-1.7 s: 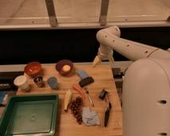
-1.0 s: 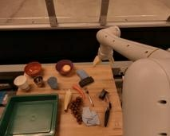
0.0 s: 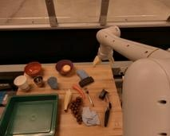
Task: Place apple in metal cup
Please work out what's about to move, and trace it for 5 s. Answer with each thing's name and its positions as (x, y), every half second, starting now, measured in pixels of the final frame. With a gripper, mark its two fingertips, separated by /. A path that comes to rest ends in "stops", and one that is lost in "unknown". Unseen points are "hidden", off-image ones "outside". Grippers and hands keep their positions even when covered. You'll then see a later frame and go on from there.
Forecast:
robot's right gripper: (95, 67)/(111, 63) (94, 66)/(110, 61) (82, 65)/(95, 57) (70, 64)/(83, 55) (69, 64)/(81, 55) (64, 69)/(74, 60) (62, 71)/(71, 61) (61, 70)/(72, 60) (59, 69)/(70, 57) (59, 69)/(71, 59) (59, 70)/(71, 61)

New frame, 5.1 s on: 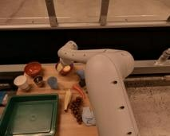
robot's right gripper: (59, 71)/(71, 62) (59, 72)/(70, 63) (60, 71)/(71, 63) (61, 71)/(72, 63) (60, 72)/(71, 64) (57, 71)/(67, 62) (57, 71)/(66, 63) (60, 71)/(65, 66) (61, 71)/(65, 68) (61, 71)/(66, 67) (59, 73)/(67, 66)

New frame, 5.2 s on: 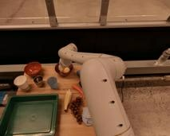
yellow-orange apple: (66, 70) (64, 71) (63, 72) (64, 70) (64, 67) (64, 64) (64, 61) (56, 61) (47, 63) (47, 63) (45, 65)
robot's right gripper: (59, 73)/(67, 66) (59, 76)/(66, 70) (60, 75)/(64, 71) (62, 71)/(63, 70) (63, 66)/(64, 66) (66, 61)/(67, 61) (63, 59)/(64, 59) (55, 60)/(56, 59) (45, 62)/(46, 62) (46, 62)/(46, 62) (43, 65)/(43, 64)

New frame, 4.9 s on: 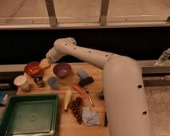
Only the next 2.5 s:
yellow-orange apple: (46, 64) (43, 68) (39, 72) (37, 75) (37, 76) (36, 77)
robot's right gripper: (44, 63)/(45, 63) (39, 68)/(39, 67) (36, 72)/(36, 72) (34, 76)/(34, 75) (34, 77)/(35, 76) (32, 81)/(38, 73)

